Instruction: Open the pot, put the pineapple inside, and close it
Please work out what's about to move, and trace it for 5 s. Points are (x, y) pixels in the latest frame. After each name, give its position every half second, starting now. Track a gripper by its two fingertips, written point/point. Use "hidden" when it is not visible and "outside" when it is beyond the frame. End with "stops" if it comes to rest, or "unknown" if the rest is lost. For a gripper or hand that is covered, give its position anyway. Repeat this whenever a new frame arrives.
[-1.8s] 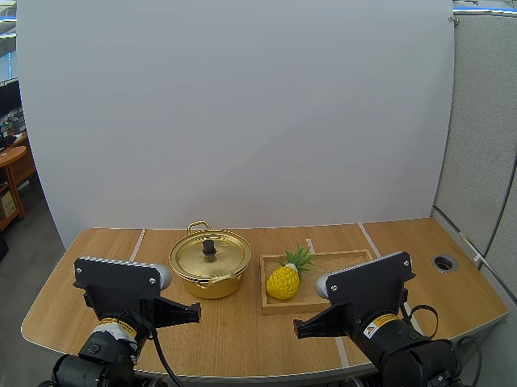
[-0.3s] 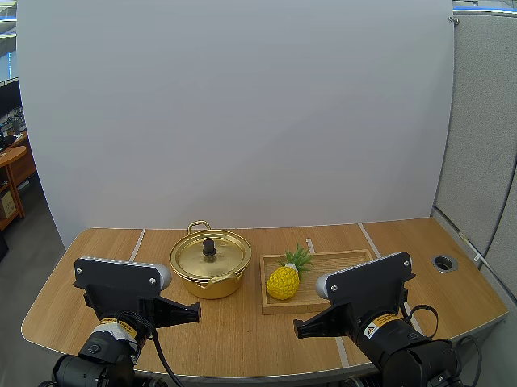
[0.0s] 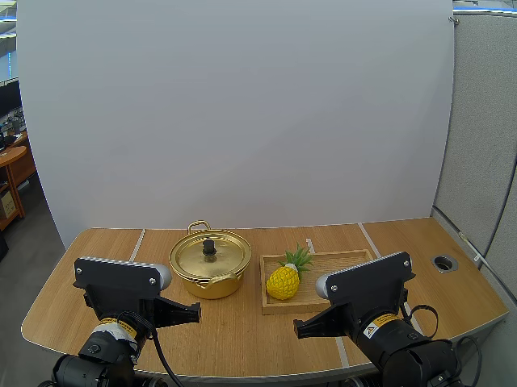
robot's left gripper: (158, 273)/(158, 273) (158, 273)/(158, 273) (158, 273)/(158, 273) (140, 211)/(140, 211) (115, 164)/(115, 164) (117, 182)/(117, 182) (138, 185)/(140, 185) (125, 193)/(174, 200) (156, 197)/(196, 215) (195, 200)/(224, 214) (199, 225)/(226, 237)
robot's right gripper: (335, 290)/(335, 290) (335, 290)/(335, 290) (335, 290)/(335, 290) (337, 264)/(337, 264) (347, 210)/(347, 210) (345, 222)/(345, 222) (331, 236)/(331, 236) (303, 232)/(349, 225) (298, 226)/(344, 221) stops

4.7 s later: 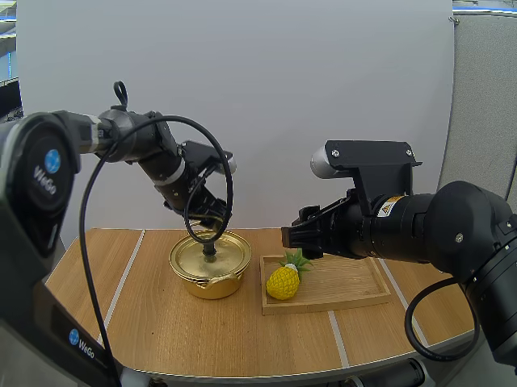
gold pot lid with black knob: (210, 254) (210, 254) (209, 254) (209, 254) (182, 163) (154, 73) (132, 0) stops
robot's left gripper: (198, 215)/(225, 227) (200, 231)/(226, 242) (201, 233)/(225, 243) (207, 234)/(217, 239) (197, 128)/(209, 134) outside outside stops
robot's right gripper: (297, 226)/(343, 221) (297, 226)/(343, 221) (297, 226)/(343, 221) (297, 226)/(343, 221) (297, 226)/(343, 221) (297, 226)/(343, 221) (295, 223)/(341, 219) (290, 240)/(333, 249) (288, 256)/(326, 268) (279, 240)/(316, 257) (282, 241)/(318, 256)

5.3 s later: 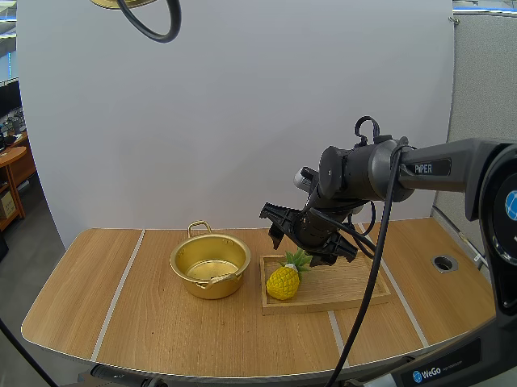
yellow toy pineapple: (288, 276) (288, 276) (288, 276) (288, 276) (291, 276) (286, 268) (249, 243) (212, 218) (212, 236) (212, 252) (213, 258)
robot's right gripper: (278, 240)/(313, 258) (279, 237)/(314, 253) (273, 252)/(307, 268) (274, 264)/(307, 280) (273, 275)/(306, 289) (275, 261)/(306, 271) (227, 227)/(261, 223) (198, 232)/(230, 221) (198, 256)/(227, 244) (204, 265)/(230, 251) (207, 274)/(232, 257)

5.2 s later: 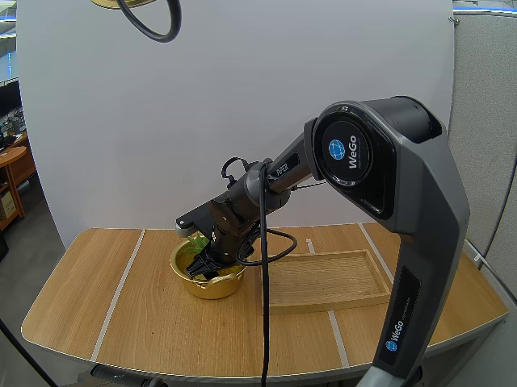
gold pot lid with black knob: (129, 0) (129, 0) (129, 0) (129, 0) (129, 0) (129, 0) (129, 0) (129, 0) (137, 34) (162, 140) (191, 206)
robot's left gripper: outside outside outside outside outside outside outside outside outside/(141, 2) (157, 110)/(172, 118) (188, 180)/(201, 186)
robot's right gripper: (206, 274)/(232, 257) (206, 271)/(234, 254) (199, 207)/(234, 192) (225, 175)/(266, 161) (263, 209)/(306, 193) (307, 240)/(331, 232) (306, 248)/(306, 248) stops

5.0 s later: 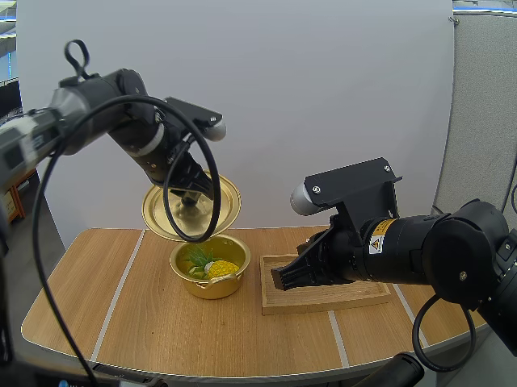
gold pot lid with black knob: (191, 206) (197, 222) (204, 239) (209, 253) stops
robot's left gripper: (188, 180)/(201, 186) (201, 215)/(212, 221) (204, 231)/(213, 236) (207, 234)/(217, 239) (208, 237)/(218, 242) (200, 244)/(225, 256) (194, 182)/(222, 197) (162, 85)/(205, 111) (131, 55)/(188, 87) (98, 61)/(98, 61) (83, 166)/(83, 166)
robot's right gripper: (306, 248)/(306, 248) (306, 248)/(306, 248) (306, 248)/(306, 248) (306, 248)/(306, 248) (306, 248)/(306, 248) (306, 248)/(306, 248) (306, 248)/(306, 248) (306, 248)/(306, 248) (307, 248)/(307, 248) (328, 233)/(328, 233) (355, 192)/(355, 192)

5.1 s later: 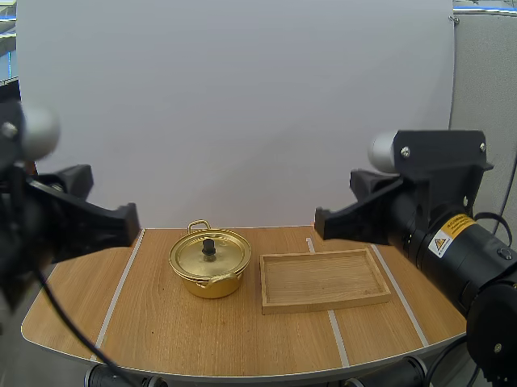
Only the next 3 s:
robot's left gripper: (83, 168)/(83, 168) (124, 195)/(124, 195) (149, 239)/(149, 239) (156, 276)/(156, 276) stops
robot's right gripper: (359, 179)/(359, 179) (356, 174)/(356, 174) (338, 253)/(338, 253) (337, 285)/(337, 285) (337, 289)/(337, 289) stops

